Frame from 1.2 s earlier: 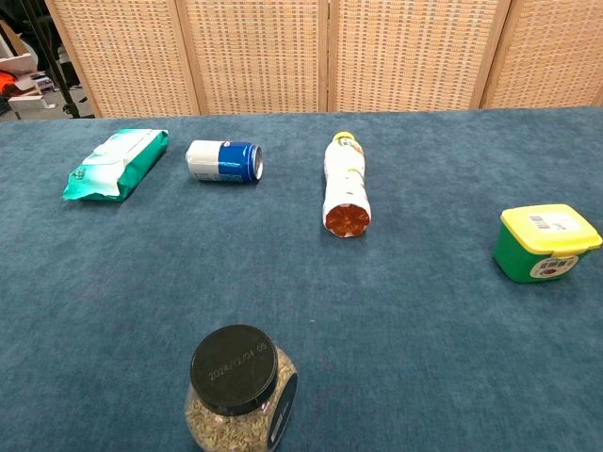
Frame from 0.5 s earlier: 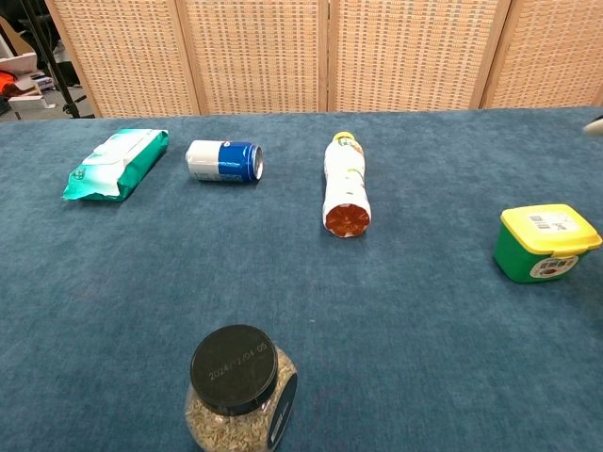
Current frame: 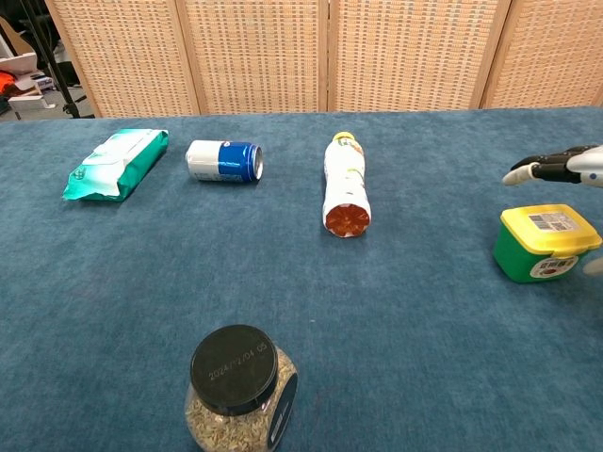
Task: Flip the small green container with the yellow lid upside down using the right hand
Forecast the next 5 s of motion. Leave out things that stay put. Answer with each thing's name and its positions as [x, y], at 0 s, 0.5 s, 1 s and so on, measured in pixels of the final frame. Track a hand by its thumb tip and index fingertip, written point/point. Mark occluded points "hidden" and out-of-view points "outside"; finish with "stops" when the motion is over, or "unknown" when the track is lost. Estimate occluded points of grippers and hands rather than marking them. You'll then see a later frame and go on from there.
green container with yellow lid: [546, 243] [546, 243] [542, 240] [532, 228] [518, 210] [529, 219] [540, 231] [549, 236] stops
right robot hand: [584, 269]/[503, 181] [560, 270]/[493, 200] [535, 267]/[492, 220] [519, 252]/[489, 206] [508, 219]/[492, 176] [521, 234]/[513, 180] [547, 262]/[524, 165] [575, 260]/[531, 160] [573, 264]/[512, 184] [555, 249]/[510, 198] [535, 250]/[507, 212]

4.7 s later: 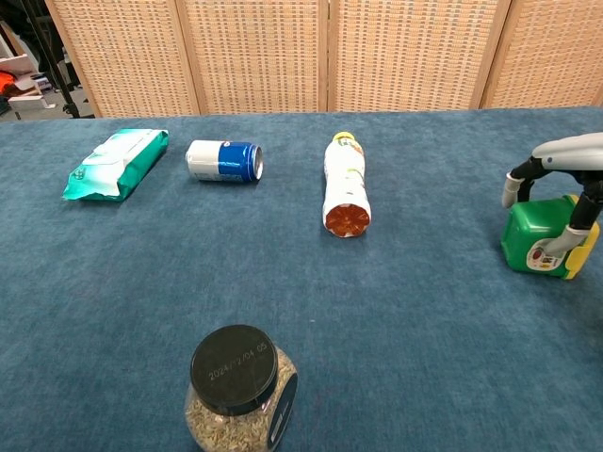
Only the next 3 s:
green container with yellow lid: [549, 236] [549, 238] [532, 223] [514, 205] [501, 221] [509, 239] [522, 251]
right robot hand: [544, 250]/[506, 206] [530, 250]/[508, 215] [515, 234]/[493, 194] [503, 210]/[485, 169] [496, 224]/[481, 181] [509, 243]/[490, 164] [557, 210]/[530, 109]

